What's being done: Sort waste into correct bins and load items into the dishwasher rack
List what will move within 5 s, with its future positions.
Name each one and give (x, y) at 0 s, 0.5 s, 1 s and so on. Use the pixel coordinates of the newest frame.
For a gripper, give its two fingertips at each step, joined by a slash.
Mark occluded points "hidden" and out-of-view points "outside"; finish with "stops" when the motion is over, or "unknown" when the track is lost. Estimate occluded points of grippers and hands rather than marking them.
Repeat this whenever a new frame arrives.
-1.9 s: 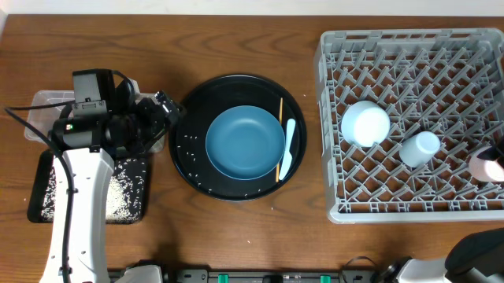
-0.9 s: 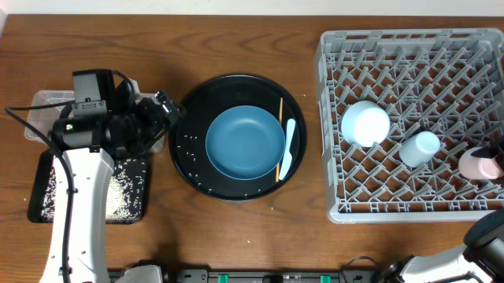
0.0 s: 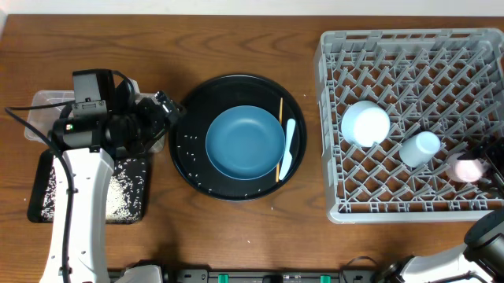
robot's right gripper: (462, 160)/(482, 187) (472, 152)/(487, 173) (475, 165)/(475, 165) (479, 168)/(479, 168) (477, 167)/(478, 168) (477, 162)/(483, 170) (459, 149)/(466, 159) (362, 147)/(381, 154) (304, 169)/(325, 167) (288, 151)/(313, 149) (261, 114)/(290, 100)

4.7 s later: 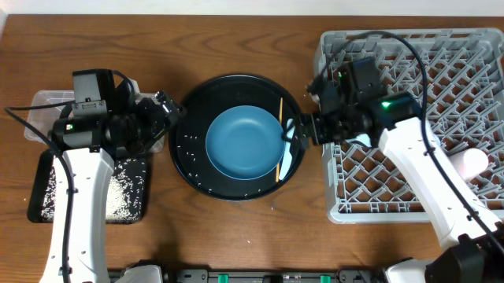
robot's right gripper: (282, 132)/(309, 127) (248, 119)/(279, 97) (254, 116)/(271, 104) (261, 124)/(272, 116) (265, 124)/(274, 118) (270, 123)/(275, 120) (273, 122)/(274, 121) (274, 123)/(274, 123) (272, 115)/(272, 115) (278, 96)/(278, 96) (269, 123)/(281, 116)

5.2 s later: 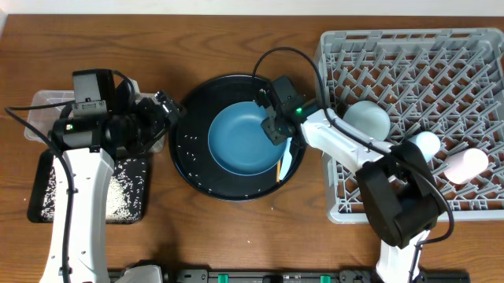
large dark blue bowl: (247, 138) (252, 131) (256, 124) (309, 106) (436, 73) hidden (488, 83) (474, 75) (456, 67) (437, 66) (421, 75)
robot's right gripper: (270, 128)/(280, 121) (274, 124)/(274, 124) (274, 113)/(274, 113) (334, 84)/(334, 84) (494, 77)/(494, 77) outside outside outside (466, 61)/(466, 61) (385, 75)/(394, 74) (356, 75)/(376, 73)

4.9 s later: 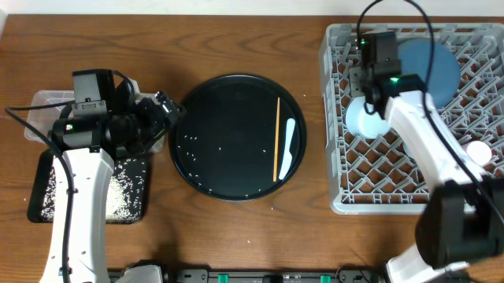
robot's right gripper: (359, 75)/(382, 72) (310, 98)/(325, 97) (259, 143)/(269, 143) (259, 149)/(269, 148) (257, 145)/(268, 145) (264, 144)/(274, 144) (269, 143)/(278, 143) (276, 134)/(286, 134) (272, 133)/(282, 134) (274, 137)/(281, 138) (279, 138)/(279, 138)

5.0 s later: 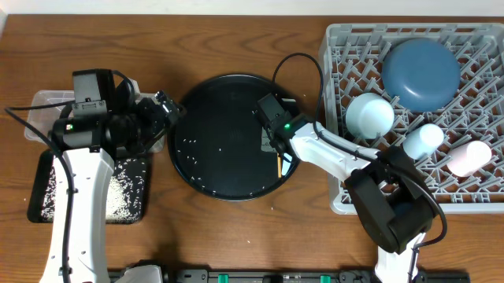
wooden chopstick: (277, 136) (278, 131) (280, 119) (306, 116) (343, 122) (349, 126) (347, 129) (340, 136) stops
robot's right gripper: (279, 139)/(279, 139) (278, 136)/(278, 136) (278, 122)/(278, 122) (312, 121)/(312, 121) (346, 127)/(346, 127) (351, 130)/(351, 130) (348, 130)/(348, 130) (338, 130)/(353, 130) (314, 114)/(325, 114) (278, 132)/(287, 131) (281, 145)/(289, 144)

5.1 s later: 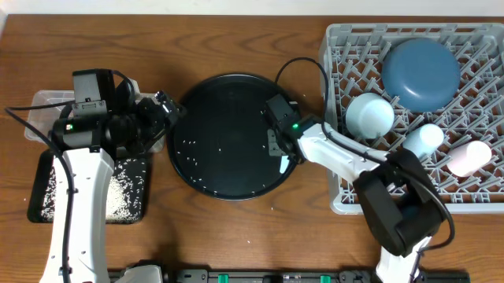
robot's right gripper: (282, 143)/(287, 143) (283, 141)/(283, 141) (284, 134)/(284, 134) (280, 150)/(287, 149) (282, 156)/(283, 156) (279, 158)/(286, 157) (283, 161)/(283, 161) (283, 161)/(283, 161) (283, 162)/(283, 162) stops

